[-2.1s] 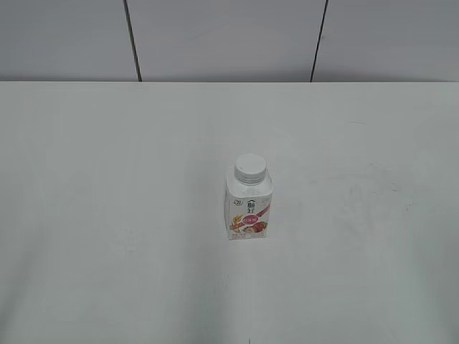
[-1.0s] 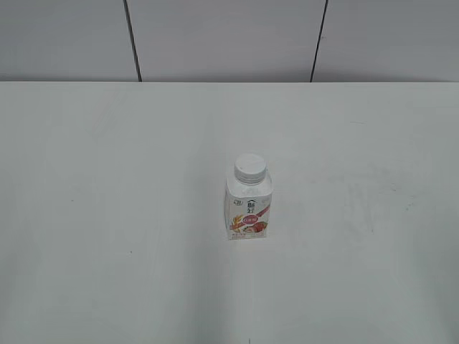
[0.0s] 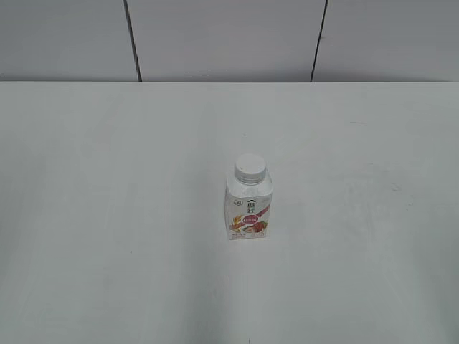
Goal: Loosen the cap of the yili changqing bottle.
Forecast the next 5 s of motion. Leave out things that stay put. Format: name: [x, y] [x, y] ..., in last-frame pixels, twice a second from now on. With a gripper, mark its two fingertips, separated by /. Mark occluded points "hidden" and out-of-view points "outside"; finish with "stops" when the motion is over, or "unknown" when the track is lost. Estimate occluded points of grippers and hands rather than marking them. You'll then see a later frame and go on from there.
robot's left gripper: outside outside outside [33, 75]/[63, 84] [120, 161]/[136, 182] [168, 179]/[180, 208] [216, 172]/[225, 205] [231, 179]/[240, 211] [236, 179]/[245, 209] [238, 181]/[244, 204] [238, 181]/[245, 204]

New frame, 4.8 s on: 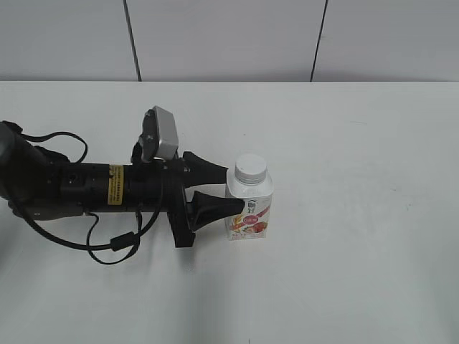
robot's right gripper: outside outside outside outside [439, 179]/outside [325, 159]/[353, 153] [257, 147]/[292, 142] [236, 154]/[270, 149] [235, 172]/[268, 163] [238, 171]/[262, 164] [249, 177]/[250, 156]

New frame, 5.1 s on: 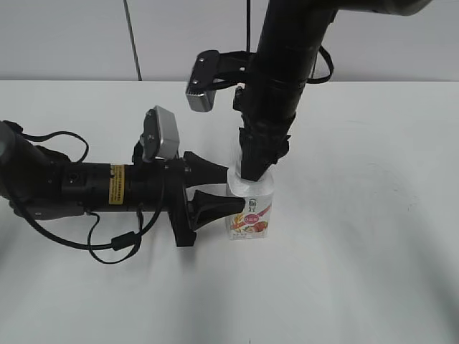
white bottle cap: [251, 166] [248, 121] [290, 96] [339, 109] [354, 159] [345, 203] stops
robot's left gripper: [238, 182]/[245, 204] [238, 182]/[245, 204] [238, 182]/[245, 204] [238, 182]/[245, 204] [238, 182]/[245, 204] [238, 182]/[245, 204] [234, 182]/[242, 213] [198, 169]/[202, 201] [137, 109]/[152, 136] outside outside
robot's right gripper: [250, 174]/[248, 153] [243, 130]/[244, 108] [267, 103]/[288, 91] [332, 101]/[355, 95] [333, 169]/[356, 167] [328, 200]/[356, 198] [317, 204]/[352, 203] [326, 183]/[362, 181] [337, 157]/[374, 152] [344, 165]/[380, 160] [356, 164]/[392, 155]

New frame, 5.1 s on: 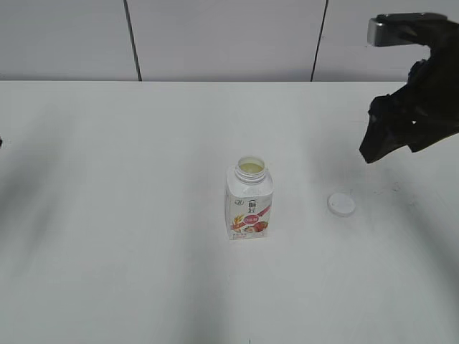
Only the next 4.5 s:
robot's right gripper: [366, 156]/[403, 145] [410, 124]/[452, 111] [443, 136]/outside outside outside outside outside outside stops

